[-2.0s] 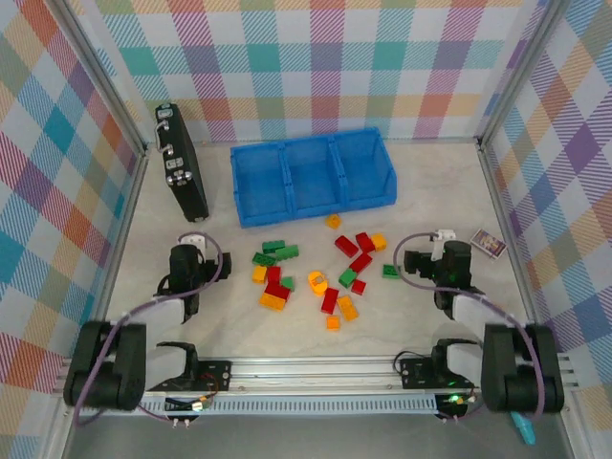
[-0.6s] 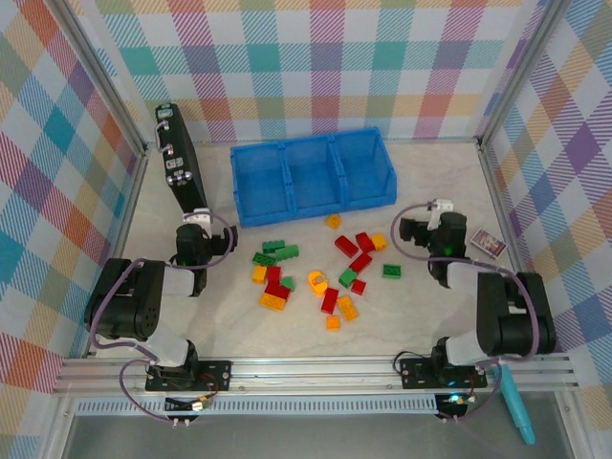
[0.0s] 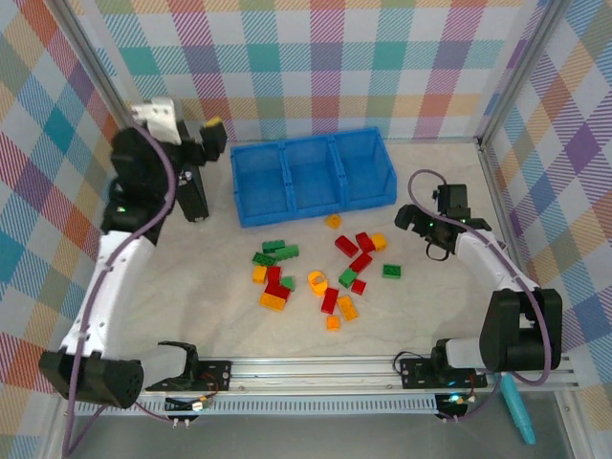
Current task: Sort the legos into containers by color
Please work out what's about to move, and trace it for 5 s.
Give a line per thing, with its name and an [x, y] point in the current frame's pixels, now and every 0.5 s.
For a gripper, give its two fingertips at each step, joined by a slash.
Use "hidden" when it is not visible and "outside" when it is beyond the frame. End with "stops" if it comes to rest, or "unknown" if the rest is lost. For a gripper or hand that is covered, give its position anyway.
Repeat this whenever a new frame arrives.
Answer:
green rectangular brick: [391, 272] [391, 272] [393, 272] [389, 253] [376, 204] [365, 187] [360, 190] [359, 193] stops
robot's left gripper: [176, 119]/[217, 122] [196, 125]/[236, 132] [216, 137]/[254, 148] [221, 142]/[259, 153] [217, 154]/[255, 166] [213, 165]/[251, 176] [213, 169]/[251, 179] [206, 175]/[245, 185] [208, 177]/[246, 187] stops
robot's right gripper: [402, 220]/[431, 233] [381, 250]/[410, 260] [383, 264]/[406, 270] [388, 260]/[402, 263] [373, 180]/[387, 181] [357, 181]/[370, 180] [356, 181]/[375, 179] [370, 209]/[391, 208] [371, 235]/[392, 234] [370, 238]/[387, 238] [376, 240]/[387, 240]

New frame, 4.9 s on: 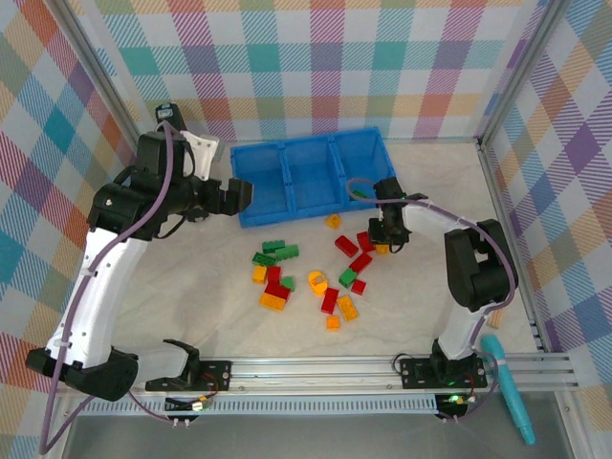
small yellow brick: [382, 246] [355, 228] [329, 211] [302, 193] stops
robot's left gripper: [209, 180]/[247, 189] [203, 180]/[242, 189] [188, 179]/[230, 186] [194, 186]/[235, 193] [226, 239]/[254, 239] [260, 267]/[284, 266] [267, 275]/[287, 273] [269, 273]/[289, 272] [275, 273]/[289, 273] [277, 273]/[294, 276] [281, 274]/[290, 275]
robot's right gripper: [374, 240]/[385, 240] [361, 198]/[372, 197] [314, 179]/[324, 175] [304, 183]/[317, 177] [314, 182]/[329, 175] [339, 199]/[357, 193] [342, 200]/[361, 195] [340, 202]/[359, 196] [346, 203]/[365, 198] [354, 196]/[374, 191] [363, 199]/[383, 195]

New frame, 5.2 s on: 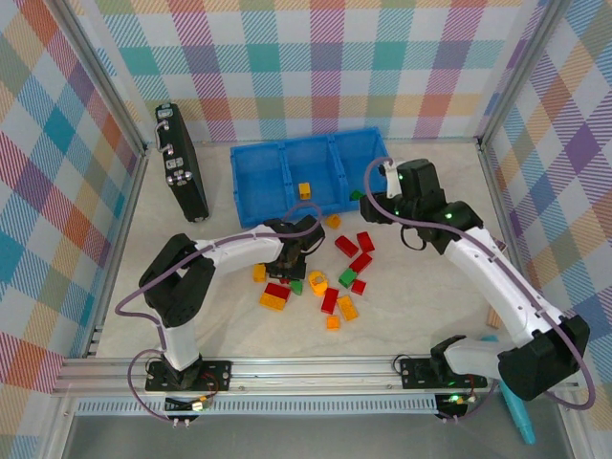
small red brick: [284, 276] hidden hidden hidden hidden hidden [251, 197] stops
long yellow brick: [347, 307] hidden hidden hidden hidden hidden [324, 195] [315, 185] hidden hidden [319, 187]
robot's left gripper: [281, 273]/[290, 275] [276, 215]/[286, 216] [249, 181]/[257, 181] [246, 175]/[259, 175] [241, 177]/[262, 177] [208, 217]/[233, 216] [205, 257]/[231, 253] [213, 278]/[238, 274] [227, 277]/[250, 273] [243, 266]/[266, 265] [244, 265]/[267, 265]
robot's right gripper: [366, 202]/[386, 198] [367, 252]/[385, 249] [345, 299]/[363, 292] [343, 314]/[362, 306] [347, 313]/[358, 308] [337, 275]/[347, 270] [318, 200]/[328, 195] [311, 189]/[322, 184] [308, 193]/[322, 187] [313, 191]/[329, 184] [331, 256]/[349, 250]

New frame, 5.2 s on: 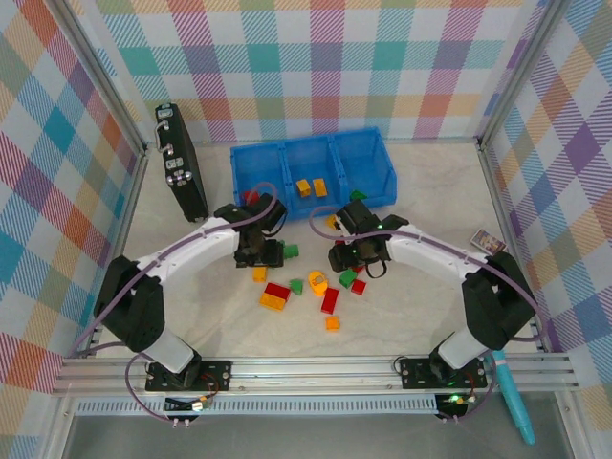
robot's left gripper: [252, 263]/[275, 262] [252, 269]/[279, 267] [249, 261]/[276, 257] [255, 258]/[279, 254] [278, 280]/[303, 278] [305, 298]/[331, 300] [322, 302]/[340, 304] [322, 305]/[332, 306] [303, 227]/[313, 226] [255, 157]/[265, 156] [255, 179]/[264, 178]
robot's right gripper: [336, 263]/[355, 257] [332, 259]/[351, 253] [332, 259]/[350, 253] [331, 264]/[348, 257] [333, 265]/[351, 258] [348, 262]/[369, 256] [370, 255]/[393, 252] [372, 256]/[396, 253] [373, 261]/[396, 260] [368, 261]/[391, 260] [355, 257]/[377, 255]

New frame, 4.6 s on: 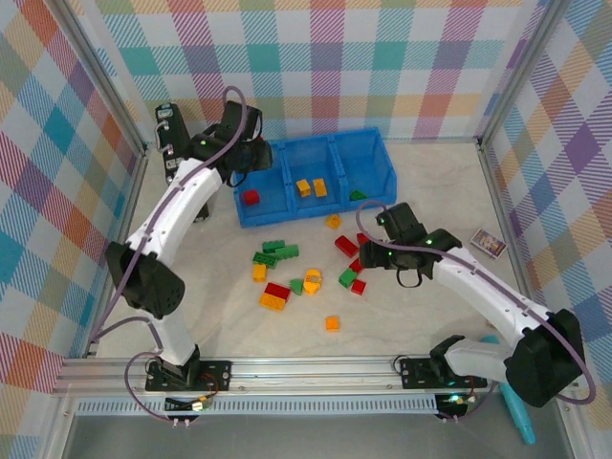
robot's left gripper: [252, 157]/[263, 156] [258, 185]/[266, 184] [257, 184]/[276, 181] [244, 156]/[268, 153] [226, 166]/[254, 165] [215, 173]/[245, 174] [209, 173]/[240, 174] [207, 175]/[240, 176] [200, 175]/[237, 176] [196, 183]/[235, 188] [207, 220]/[243, 225]
robot's right gripper: [366, 256]/[389, 255] [352, 260]/[374, 258] [344, 269]/[366, 264] [340, 277]/[362, 270] [341, 274]/[351, 269] [343, 273]/[352, 270] [337, 267]/[355, 259] [340, 279]/[360, 271] [344, 278]/[355, 274] [356, 170]/[368, 167] [362, 158]/[373, 155]

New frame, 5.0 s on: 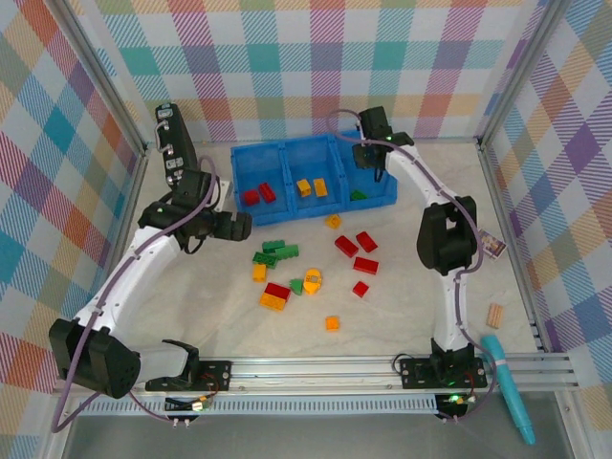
small yellow brick: [259, 273] [259, 273] hidden hidden hidden [298, 178] [313, 166] [322, 176] [325, 183] stops
robot's left gripper: [207, 219]/[243, 224] [222, 244]/[252, 245] [238, 267]/[266, 267] [248, 278]/[268, 277] [251, 277]/[261, 277] [284, 202]/[294, 201] [309, 167]/[319, 167] [308, 162]/[324, 163] [272, 120]/[297, 123] [202, 148]/[233, 148] [179, 179]/[213, 180]
robot's right gripper: [362, 158]/[373, 155] [356, 167]/[369, 166] [350, 168]/[367, 166] [354, 166]/[373, 164] [359, 243]/[379, 243] [347, 262]/[369, 266] [339, 265]/[362, 268] [331, 260]/[356, 262] [310, 266]/[336, 268] [297, 274]/[322, 274] [305, 279]/[320, 279]

